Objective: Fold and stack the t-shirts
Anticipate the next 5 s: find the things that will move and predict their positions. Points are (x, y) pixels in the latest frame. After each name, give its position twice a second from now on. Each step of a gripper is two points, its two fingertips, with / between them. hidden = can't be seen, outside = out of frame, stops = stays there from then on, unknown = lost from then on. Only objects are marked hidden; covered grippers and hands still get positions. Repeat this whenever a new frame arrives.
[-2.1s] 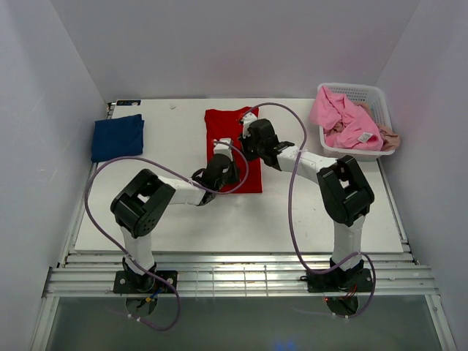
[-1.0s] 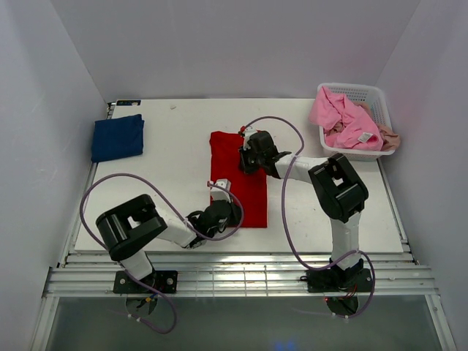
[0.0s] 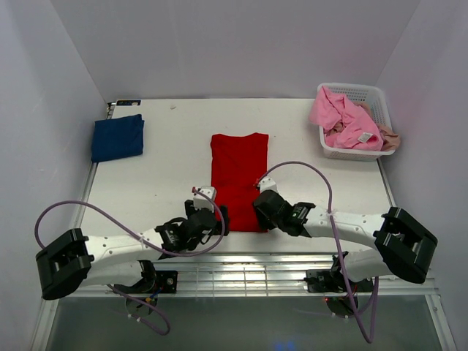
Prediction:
red t-shirt: (239, 183) (239, 183) (239, 183) (239, 182) (239, 181) (239, 165) (238, 151) (238, 145) (236, 139) (234, 134) (234, 134)
robot's left gripper: (205, 214)/(229, 218) (201, 225)/(222, 228) (204, 226)/(223, 228) (214, 227)/(214, 227) (214, 224)/(214, 224) (220, 192)/(220, 192) (220, 164)/(220, 164) (216, 141)/(216, 141) (211, 135)/(211, 135) (210, 122)/(210, 122) (189, 123)/(211, 120)
robot's right gripper: (261, 219)/(272, 214) (259, 223)/(271, 219) (261, 224)/(268, 222) (262, 223)/(265, 222) (265, 221)/(265, 221) (266, 187)/(267, 187) (262, 154)/(263, 154) (257, 128)/(258, 128) (250, 121)/(251, 121) (246, 106)/(247, 106) (247, 126)/(264, 120)

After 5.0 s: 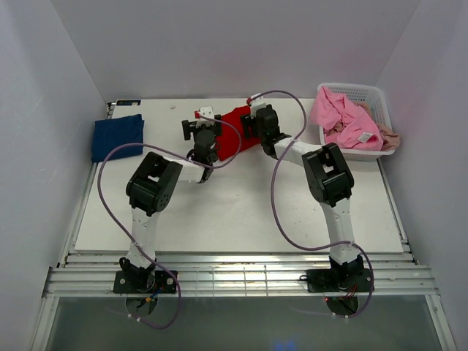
red t-shirt: (234, 134) (234, 134) (234, 134) (234, 135) (237, 156) (236, 177) (234, 185) (233, 188) (234, 190) (235, 193) (237, 194)
robot's left gripper: (189, 122)/(211, 118) (202, 120)/(225, 118) (184, 130)/(206, 126) (194, 147)/(215, 143) (192, 161)/(211, 156) (198, 194)/(214, 189) (197, 201)/(212, 197) (200, 203)/(214, 197) (207, 202)/(220, 197) (218, 199)/(231, 194) (224, 196)/(236, 191)
robot's right gripper: (247, 125)/(265, 118) (248, 122)/(263, 117) (245, 109)/(245, 109) (238, 130)/(238, 129) (244, 152)/(244, 152) (242, 174)/(242, 174) (240, 184)/(240, 184) (239, 186)/(240, 186) (239, 189)/(239, 189) (239, 191)/(239, 191) (239, 193)/(240, 193)

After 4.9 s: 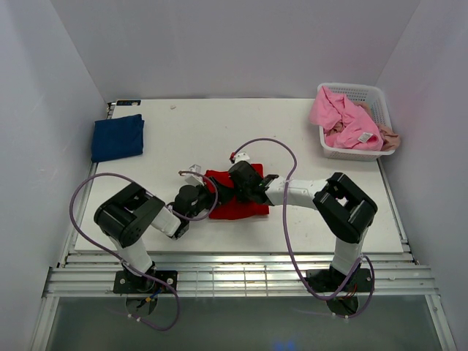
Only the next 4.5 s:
red t-shirt: (237, 194) (237, 194) (217, 167) (197, 145) (173, 135) (149, 120) (133, 115) (124, 118) (119, 127) (113, 130)
robot's left gripper: (223, 196)/(236, 191) (229, 195)/(230, 195) (213, 161)/(215, 161) (191, 139)/(193, 139) (160, 125)/(162, 126) (140, 104)/(142, 104) (125, 112)/(127, 112) (111, 114)/(113, 113) (103, 121)/(105, 121) (90, 124)/(111, 118)
robot's right gripper: (240, 193)/(240, 193) (237, 195)/(247, 191) (247, 187)/(270, 180) (253, 203)/(275, 194) (244, 210)/(265, 200) (242, 213)/(261, 203) (240, 213)/(260, 203) (238, 211)/(257, 201) (239, 212)/(259, 202) (250, 216)/(271, 206)

